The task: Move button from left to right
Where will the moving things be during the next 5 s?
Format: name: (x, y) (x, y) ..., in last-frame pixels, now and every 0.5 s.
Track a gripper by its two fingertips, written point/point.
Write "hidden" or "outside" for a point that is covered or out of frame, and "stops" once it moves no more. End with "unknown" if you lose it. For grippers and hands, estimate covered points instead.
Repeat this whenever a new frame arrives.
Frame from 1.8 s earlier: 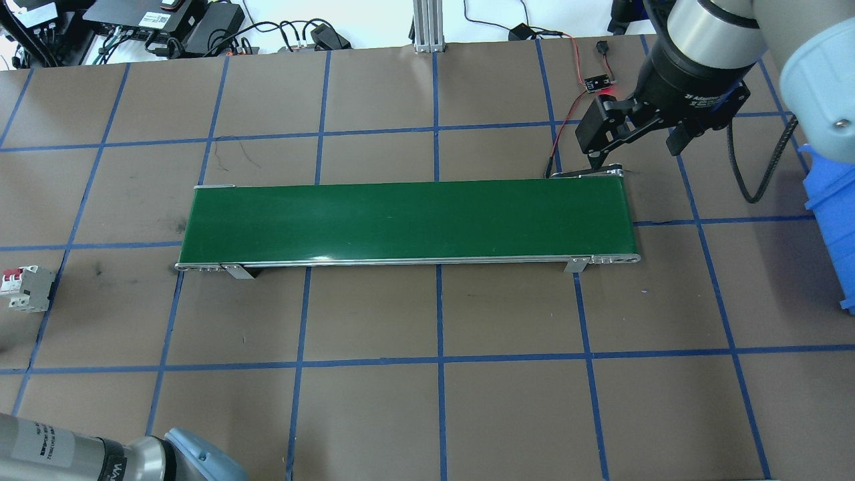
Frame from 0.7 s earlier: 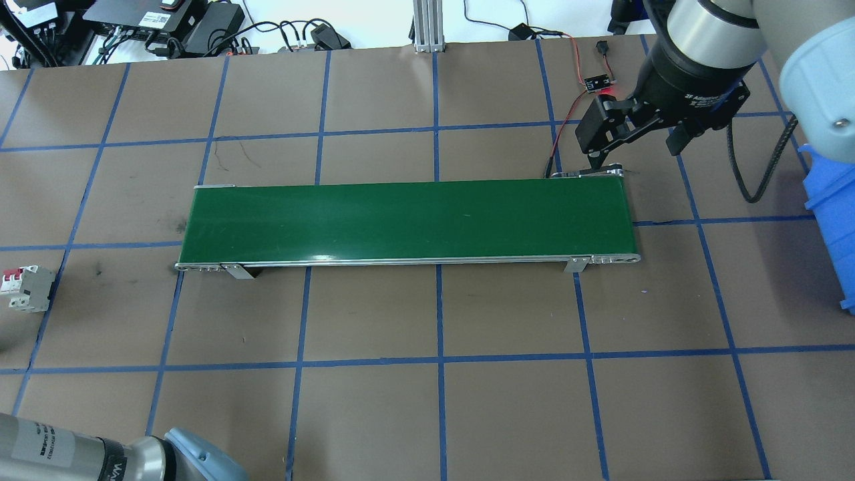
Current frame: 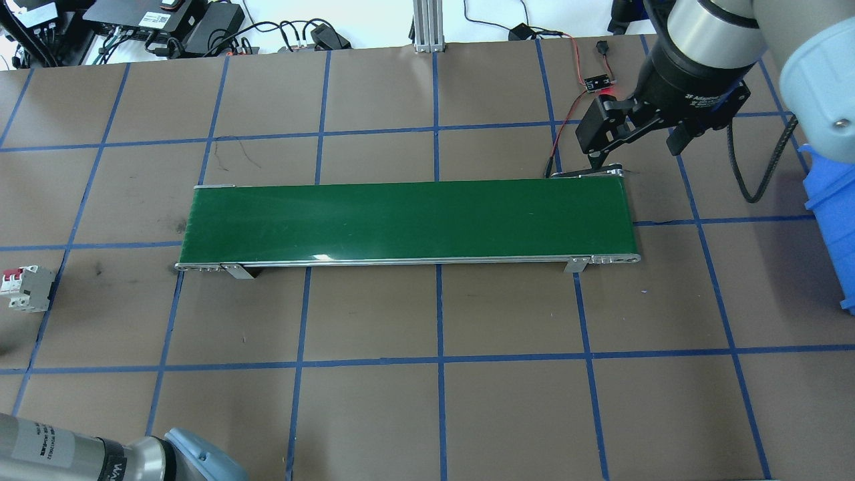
green push button with white and orange body: hidden hidden hidden (36, 206) (98, 199) (150, 195) (186, 198) (213, 198) (219, 197) (225, 207) (225, 213)
left gripper: outside outside outside (25, 214)/(52, 194) (87, 208)/(112, 187) (139, 207)/(159, 184) (178, 210)/(194, 186) (206, 211)/(219, 188) (212, 210)/(224, 187) (218, 219)/(229, 195) (217, 231)/(231, 198)

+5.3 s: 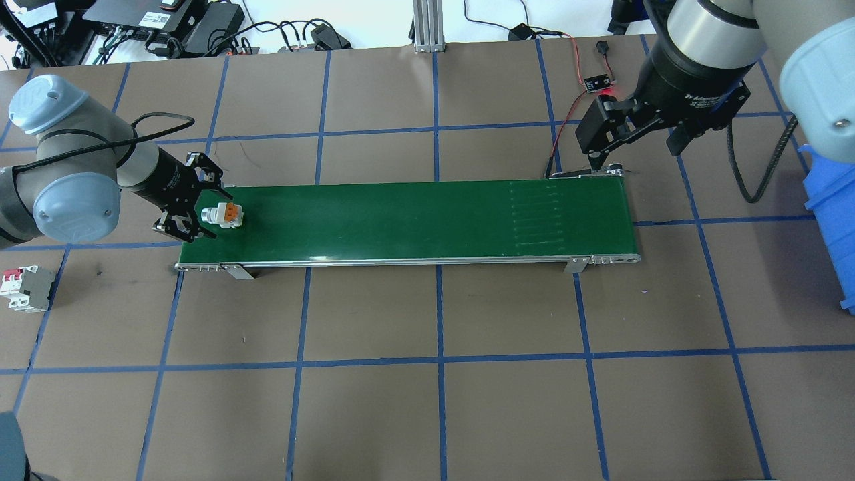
green push button with white and orange body: (223, 215) (252, 215) (297, 215) (327, 214) (360, 213) (400, 212) (436, 211) (478, 210) (513, 210) (549, 209) (583, 207)
left gripper: (214, 237)/(231, 198) (208, 240)/(231, 192) (201, 235)/(231, 189) (185, 207)/(237, 168) (190, 154)/(262, 126) (196, 124)/(283, 108) (192, 119)/(279, 108) (184, 115)/(272, 107) stops
right gripper: (596, 167)/(673, 154) (596, 167)/(673, 154) (595, 167)/(673, 154) (592, 169)/(669, 155) (581, 175)/(652, 159) (573, 189)/(618, 162) (573, 205)/(596, 171) (572, 220)/(579, 183) (572, 224)/(575, 188) (569, 227)/(572, 191) (579, 221)/(581, 194)

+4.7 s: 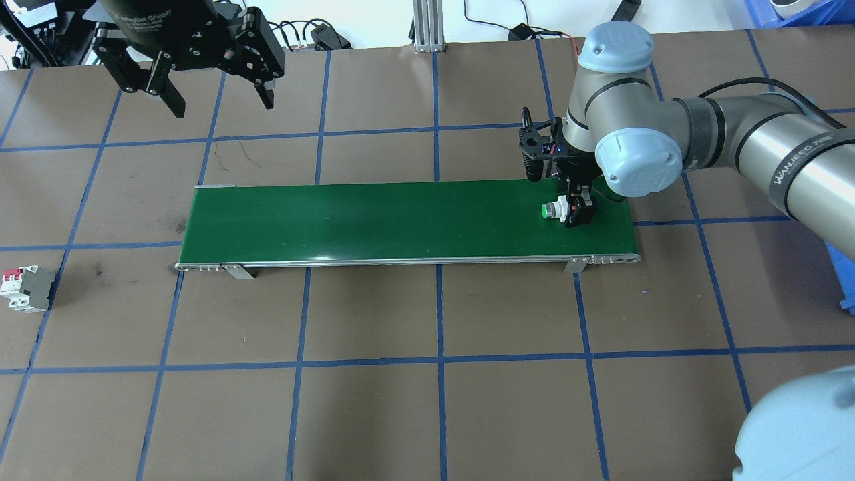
green push button with white and orange body: (561, 208) (592, 205) (620, 175) (668, 149) (761, 144) (818, 155) hidden hidden hidden hidden hidden
right gripper: (570, 226)/(573, 192) (583, 218)/(584, 194) (611, 189)/(612, 164) (660, 164)/(661, 139) (754, 160)/(753, 135) (811, 170)/(808, 144) outside outside outside outside outside

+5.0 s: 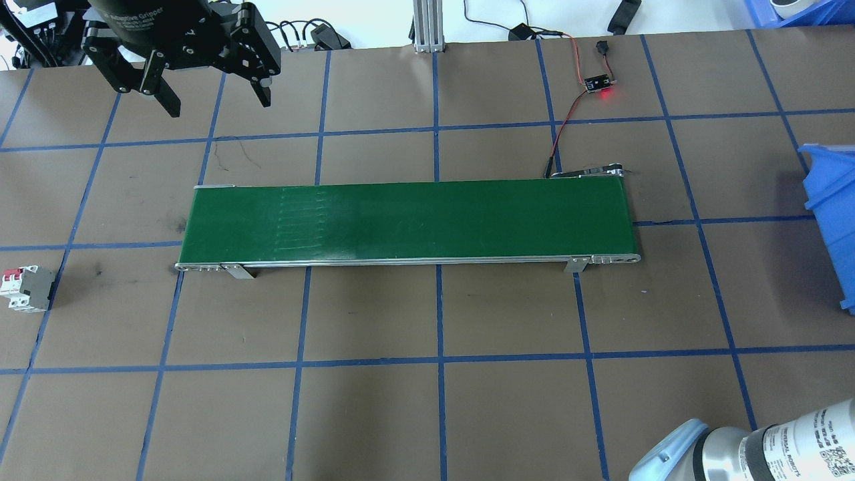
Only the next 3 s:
right gripper: outside outside outside (667, 160)/(705, 128) (620, 163)/(681, 138) (572, 168)/(653, 150) (558, 170)/(641, 154)

